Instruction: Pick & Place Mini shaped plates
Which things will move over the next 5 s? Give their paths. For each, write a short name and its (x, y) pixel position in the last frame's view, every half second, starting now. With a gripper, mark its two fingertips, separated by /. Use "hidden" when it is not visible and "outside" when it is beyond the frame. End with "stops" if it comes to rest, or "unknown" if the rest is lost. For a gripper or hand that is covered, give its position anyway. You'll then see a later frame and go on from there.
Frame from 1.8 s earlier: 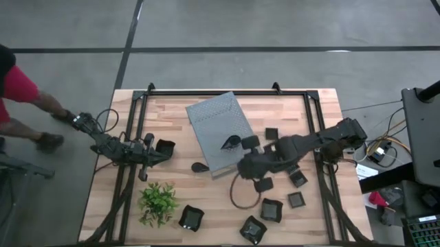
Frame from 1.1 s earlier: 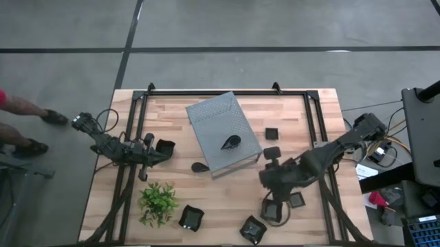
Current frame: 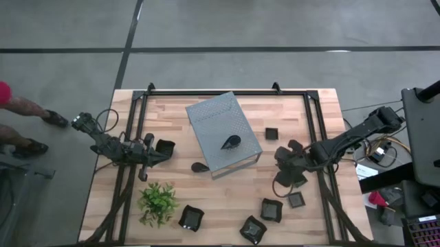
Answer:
small black square plate: hidden hidden hidden hidden hidden hidden hidden hidden hidden (275, 145) (263, 132)
robot's right gripper: (276, 165)/(277, 163) (282, 170)/(285, 165) (283, 169)/(286, 165) (283, 171)/(286, 166) (286, 170)/(288, 166) (285, 170)/(287, 167) (285, 169)/(285, 168) (283, 161)/(283, 161) (280, 155)/(280, 155) (274, 149)/(274, 149) (266, 137)/(266, 137)

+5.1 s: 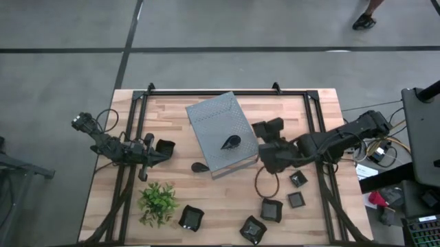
small black square plate: (261, 130) (241, 123) (238, 118) (234, 115) stops
robot's right gripper: (262, 135)/(262, 135) (244, 128)/(244, 128) (241, 122)/(241, 122) (236, 120)/(236, 120) (234, 119)/(234, 119) (233, 121)/(233, 121) (235, 120)/(234, 118) (238, 121)/(236, 116) (252, 126)/(251, 121) (268, 138)/(268, 133) (271, 142)/(271, 139)

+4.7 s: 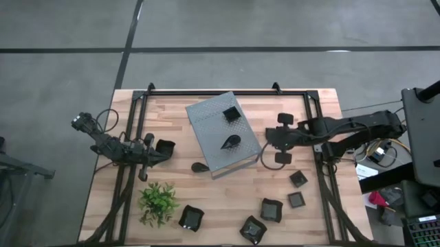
small black square plate: (272, 134) (272, 134) (272, 134) (272, 134) (272, 134) (272, 134) (272, 134) (272, 133) (274, 123) (268, 112) (253, 112)
robot's right gripper: (271, 140)/(271, 137) (272, 140)/(272, 137) (271, 143)/(272, 138) (272, 142)/(273, 136) (272, 140)/(273, 135) (272, 143)/(272, 137) (272, 141)/(273, 136) (272, 138)/(272, 138) (275, 127)/(275, 127) (271, 116)/(271, 116) (256, 116)/(256, 116)

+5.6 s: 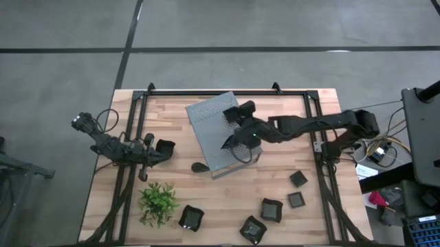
robot's right gripper: (237, 120)/(237, 120) (237, 118)/(237, 118) (236, 116)/(236, 116) (236, 116)/(236, 116) (236, 117)/(236, 116) (239, 117)/(238, 115) (251, 128)/(251, 126) (277, 148)/(278, 147) (287, 175)/(288, 173) (289, 186)/(290, 183) (292, 183)/(295, 178)

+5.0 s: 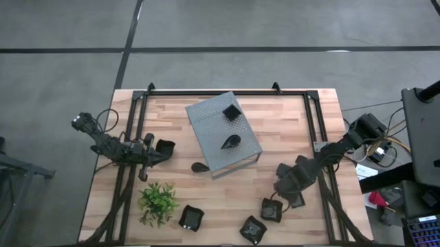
small black square plate: hidden hidden hidden hidden hidden (283, 163) (277, 152) (266, 131) (249, 125) (238, 117) (234, 112)
robot's right gripper: (292, 183)/(295, 178) (293, 183)/(295, 178) (291, 184)/(293, 180) (292, 183)/(293, 181) (290, 179)/(290, 179) (284, 170)/(284, 170) (279, 158)/(279, 158) (268, 136)/(268, 136) (252, 132)/(252, 132) (241, 121)/(241, 121) (237, 115)/(237, 114)

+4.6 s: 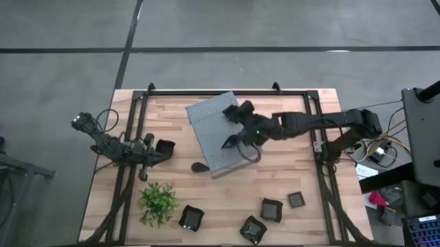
robot's right gripper: (240, 120)/(240, 120) (236, 114)/(236, 114) (236, 112)/(236, 112) (235, 113)/(235, 113) (238, 112)/(237, 109) (245, 130)/(245, 127) (262, 160)/(262, 157) (276, 189)/(276, 185) (298, 201)/(298, 197) (298, 209)/(297, 205) (299, 210)/(297, 205)

